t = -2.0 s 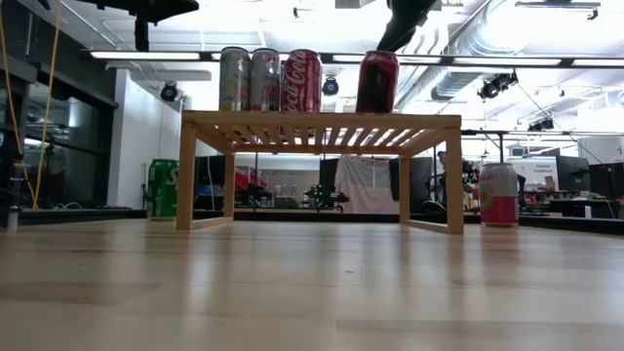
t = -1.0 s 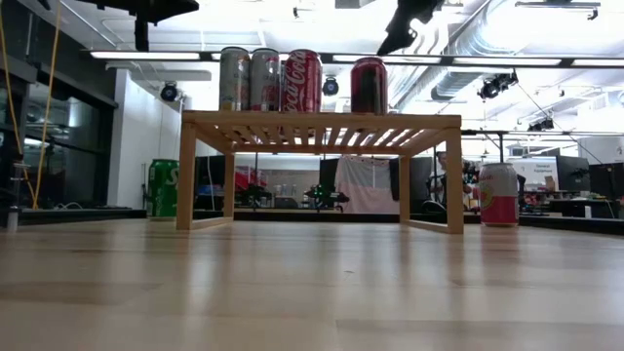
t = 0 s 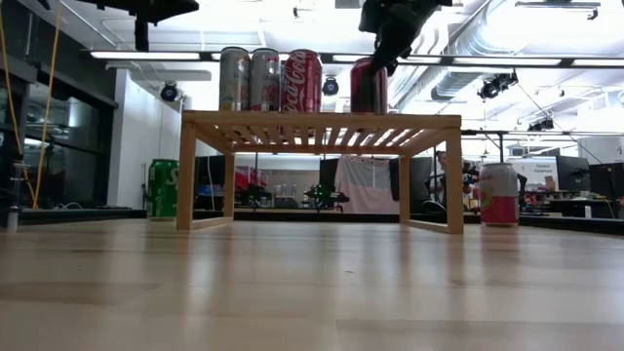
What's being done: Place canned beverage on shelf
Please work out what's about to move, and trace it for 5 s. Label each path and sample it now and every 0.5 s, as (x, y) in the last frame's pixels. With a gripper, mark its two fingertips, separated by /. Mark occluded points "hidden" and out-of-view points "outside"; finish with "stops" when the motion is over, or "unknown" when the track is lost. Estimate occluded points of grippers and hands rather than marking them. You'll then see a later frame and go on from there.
red Coca-Cola can: (369, 88) (365, 90) (362, 91) (360, 93) stops
robot's right gripper: (370, 73)/(365, 88) (355, 82)/(369, 88) (352, 79)/(377, 87) (345, 92)/(371, 98) (340, 85)/(369, 95) (341, 85)/(370, 94) (337, 83)/(371, 93) (334, 61)/(363, 71) (348, 12)/(361, 27) (387, 36)/(376, 48) (370, 70)/(356, 82)

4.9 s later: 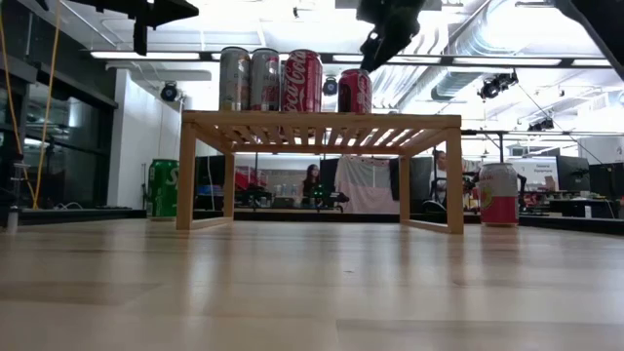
red Coca-Cola can: (355, 95) (355, 95) (355, 95) (355, 95) (354, 93) (343, 91) (328, 93) (322, 95) stops
robot's right gripper: (373, 67)/(360, 78) (361, 79)/(346, 94) (356, 77)/(348, 96) (356, 76)/(349, 96) (361, 83)/(355, 99) (342, 83)/(346, 89) (322, 76)/(333, 87) (311, 87)/(324, 99) stops

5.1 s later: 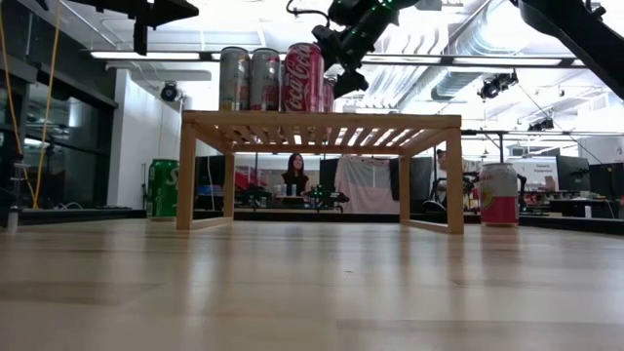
robot's left gripper: (201, 13)/(201, 13) (200, 13)/(200, 13) (200, 14)/(201, 13) (200, 15)/(200, 15) (200, 15)/(200, 15) (200, 15)/(200, 14) (203, 18)/(203, 18) (205, 20)/(205, 19) (205, 19)/(205, 19) (187, 56)/(195, 49) (144, 117)/(174, 117)
robot's right gripper: (308, 83)/(325, 101) (304, 78)/(319, 96) (311, 49)/(324, 67) (356, 68)/(362, 76) (349, 88)/(349, 89) (390, 109)/(390, 109) (367, 95)/(367, 95) (331, 111)/(331, 111) (339, 104)/(339, 104) (374, 82)/(374, 82) (375, 85)/(375, 85)

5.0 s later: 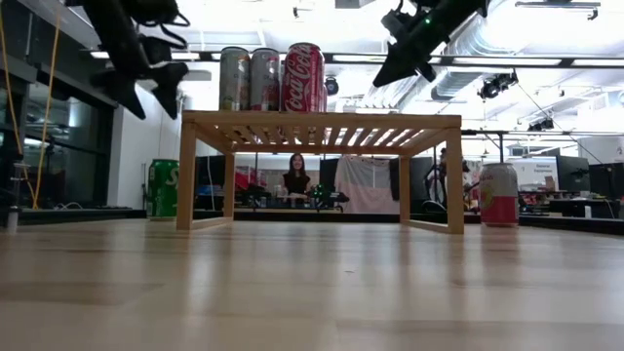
green Sprite can: (164, 189) (164, 189) (164, 189) (166, 187) (166, 164) (173, 82) (179, 0) hidden hidden hidden hidden
robot's left gripper: (144, 117)/(174, 117) (147, 145)/(182, 140) (156, 158)/(188, 155) (155, 175)/(188, 175) (149, 162)/(173, 161) (121, 96)/(141, 84) outside outside outside outside outside
robot's right gripper: (375, 85)/(375, 85) (376, 87)/(376, 87) (376, 87)/(376, 87) (376, 87)/(376, 87) (376, 87)/(376, 87) (376, 87)/(376, 87) (371, 71)/(371, 71) outside outside outside outside

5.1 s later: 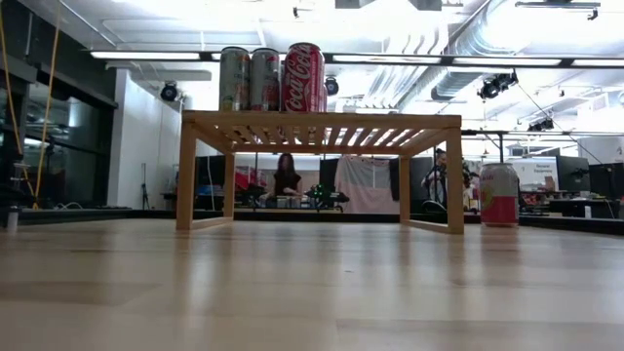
green Sprite can: hidden hidden hidden hidden hidden (399, 6) (410, 25) (377, 47) (361, 71) (347, 78) (344, 80)
robot's right gripper: outside outside outside outside outside outside/(399, 30) (400, 3)/(395, 41) (364, 41)/(367, 70) (345, 70)/(352, 96) (331, 82)/(341, 104) (330, 90)/(343, 113)

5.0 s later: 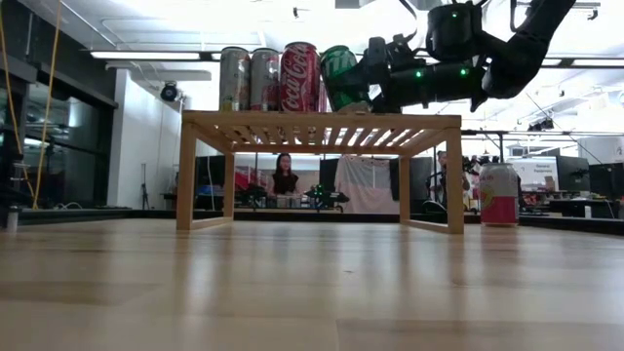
green Sprite can: (344, 80) (356, 79) (361, 78) stops
robot's right gripper: (330, 90)/(343, 113) (338, 94)/(351, 116) (342, 90)/(354, 114) (343, 85)/(354, 111) (342, 86)/(353, 112) (342, 88)/(355, 116) (361, 78)/(371, 102) (393, 36)/(400, 74) (397, 22)/(400, 60) (401, 63)/(402, 65) (385, 81)/(385, 81)

